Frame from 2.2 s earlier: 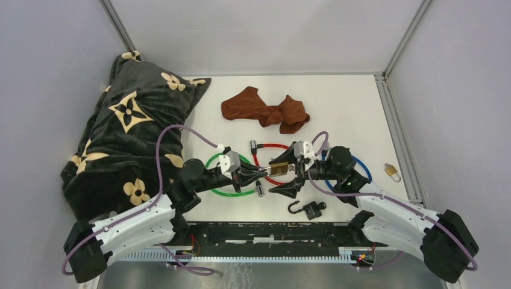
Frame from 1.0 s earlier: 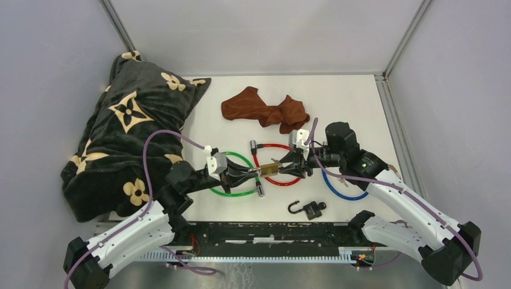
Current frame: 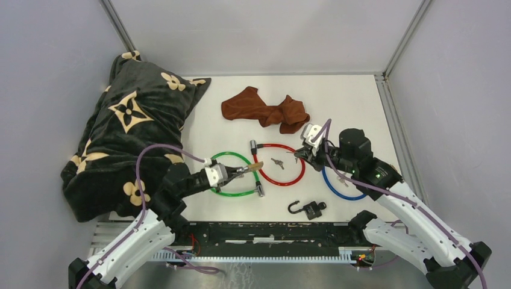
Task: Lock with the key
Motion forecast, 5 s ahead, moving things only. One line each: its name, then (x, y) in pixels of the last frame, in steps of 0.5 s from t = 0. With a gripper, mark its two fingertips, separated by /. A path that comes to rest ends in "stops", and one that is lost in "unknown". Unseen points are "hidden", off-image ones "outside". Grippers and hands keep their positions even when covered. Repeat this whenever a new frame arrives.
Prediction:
large brass padlock: (252, 168) (245, 201) (246, 209) stops
small silver keys: (295, 154) (284, 165) (274, 174) (260, 189) (245, 198) (236, 201) stops
robot's left gripper: (244, 170)/(244, 170) (238, 200)/(238, 200) (243, 205)/(239, 213) (238, 198)/(230, 212) (227, 171)/(234, 191) (196, 143)/(212, 146) (201, 149)/(214, 147) (199, 149)/(212, 146) (198, 148)/(211, 146) (196, 148)/(210, 145) (206, 149)/(217, 149)
robot's right gripper: (296, 152)/(296, 152) (283, 164)/(283, 164) (276, 171)/(276, 171) (262, 188)/(262, 188) (246, 197)/(246, 197) (235, 197)/(235, 197) (238, 199)/(238, 199) (251, 191)/(260, 176) (300, 211)/(319, 200) (308, 220)/(325, 210) (308, 218)/(318, 212)

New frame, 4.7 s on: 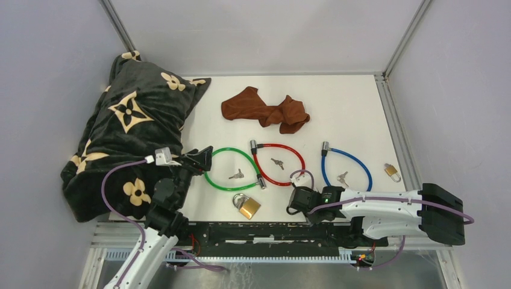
black padlock with key: (305, 210) (298, 203) (282, 188) (278, 186) (276, 186) (270, 176) (267, 172) (267, 175) (266, 177) (260, 168) (255, 158)
robot's left gripper: (197, 148)/(210, 145) (230, 156)/(238, 162) (266, 186)/(264, 204) (269, 179)/(268, 194) (268, 178)/(267, 190) (266, 179)/(266, 179) (257, 176)/(257, 176) (253, 177)/(253, 177) (253, 178)/(253, 178) (250, 172)/(250, 172) (248, 162)/(248, 162)
robot's right gripper: (311, 218)/(319, 213) (301, 211)/(311, 205) (284, 196)/(294, 190) (281, 195)/(291, 189) (279, 196)/(288, 189) (272, 194)/(287, 182) (275, 185)/(285, 163) (269, 192)/(268, 170) (267, 183)/(266, 175) (259, 172)/(259, 164) (252, 163)/(254, 154)

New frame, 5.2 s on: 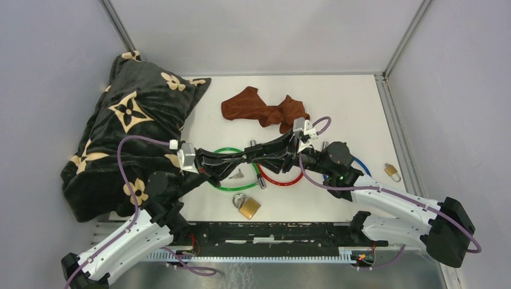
black padlock with key: (253, 154) (254, 155) (258, 166) (263, 176) (263, 182) (264, 183) (264, 182) (264, 178) (263, 172) (263, 168) (262, 166)
robot's left gripper: (246, 158)/(246, 158) (246, 159)/(246, 159) (254, 171)/(254, 171) (258, 178)/(258, 178) (258, 177)/(259, 189) (253, 174)/(256, 189) (254, 182)/(255, 185) (257, 180)/(257, 180) (257, 171)/(257, 171) stops
robot's right gripper: (250, 159)/(252, 150) (249, 160)/(251, 149) (248, 175)/(248, 164) (254, 181)/(254, 171) (260, 187)/(261, 178) (262, 188)/(262, 179) (262, 189)/(262, 180) (258, 183)/(259, 175) (256, 175)/(258, 167) stops

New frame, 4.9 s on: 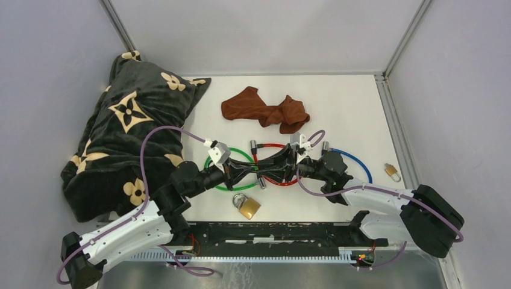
black padlock with key: (262, 166) (260, 163) (257, 158) (257, 157) (257, 156) (257, 155) (263, 166) (264, 170) (263, 166) (264, 175) (264, 177)
robot's left gripper: (256, 169)/(256, 169) (254, 165)/(254, 165) (251, 160)/(251, 160) (252, 160)/(252, 160) (250, 156)/(250, 156) (251, 156)/(251, 156) (260, 172)/(260, 172) (260, 175)/(260, 175) (258, 168)/(258, 168) (256, 179)/(256, 179) (253, 176)/(256, 186)
robot's right gripper: (255, 173)/(256, 165) (252, 169)/(253, 162) (248, 165)/(249, 158) (248, 165)/(250, 157) (246, 162)/(248, 154) (249, 161)/(250, 154) (257, 172)/(256, 162) (255, 175)/(253, 164) (255, 170)/(255, 160) (262, 178)/(262, 169) (263, 179)/(264, 170)

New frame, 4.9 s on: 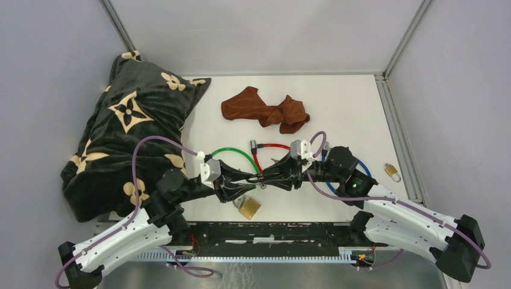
robot's left gripper: (254, 176)/(256, 185) (256, 174)/(258, 187) (258, 180)/(259, 183) (258, 183)/(258, 183) (258, 188)/(258, 188) (258, 189)/(258, 189) (258, 190)/(258, 190) (252, 177)/(254, 190) (254, 179)/(255, 187) (255, 184)/(255, 184) (256, 178)/(256, 178)
robot's right gripper: (263, 179)/(264, 170) (262, 179)/(263, 171) (262, 181)/(262, 172) (264, 188)/(264, 170) (270, 193)/(272, 167) (266, 192)/(266, 184) (266, 191)/(266, 183) (268, 190)/(268, 181) (267, 189)/(267, 180) (266, 188)/(266, 180) (261, 186)/(261, 179)

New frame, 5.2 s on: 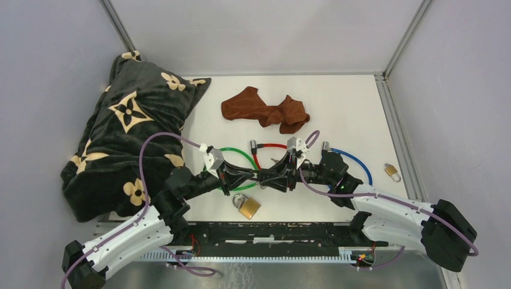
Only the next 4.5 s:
black padlock with key: (263, 175) (261, 166) (258, 157) (256, 152) (255, 153) (258, 156) (260, 156) (262, 153) (264, 146) (264, 149)
robot's left gripper: (255, 174)/(255, 174) (253, 168)/(253, 168) (250, 159)/(250, 159) (249, 156)/(249, 156) (245, 161)/(245, 161) (254, 164)/(254, 164) (256, 165)/(256, 165) (259, 159)/(259, 159) (260, 148)/(260, 148) (263, 152)/(263, 152)
robot's right gripper: (259, 182)/(260, 175) (255, 171)/(256, 164) (250, 164)/(250, 156) (247, 160)/(247, 150) (241, 163)/(239, 152) (249, 165)/(248, 154) (250, 166)/(249, 154) (253, 162)/(252, 151) (254, 154)/(254, 143) (257, 157)/(257, 146)

